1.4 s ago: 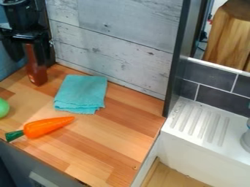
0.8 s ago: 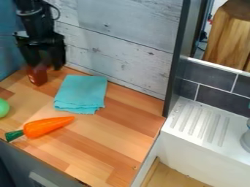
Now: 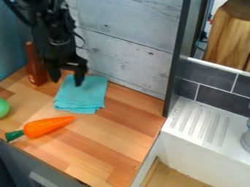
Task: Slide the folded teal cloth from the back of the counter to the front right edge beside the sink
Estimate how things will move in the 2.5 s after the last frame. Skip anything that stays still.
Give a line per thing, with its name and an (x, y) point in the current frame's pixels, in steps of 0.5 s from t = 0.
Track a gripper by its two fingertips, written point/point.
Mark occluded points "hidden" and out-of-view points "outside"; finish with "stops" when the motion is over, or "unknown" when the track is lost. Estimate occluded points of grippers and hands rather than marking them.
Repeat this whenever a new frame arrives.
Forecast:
folded teal cloth: (81, 94) (83, 96) (93, 104) (115, 123) (124, 136) (124, 136)
black robot gripper: (56, 82)/(78, 86) (67, 90)/(88, 95) (77, 101)/(99, 106) (98, 116)/(121, 122) (104, 124)/(127, 130) (75, 89)/(99, 94)

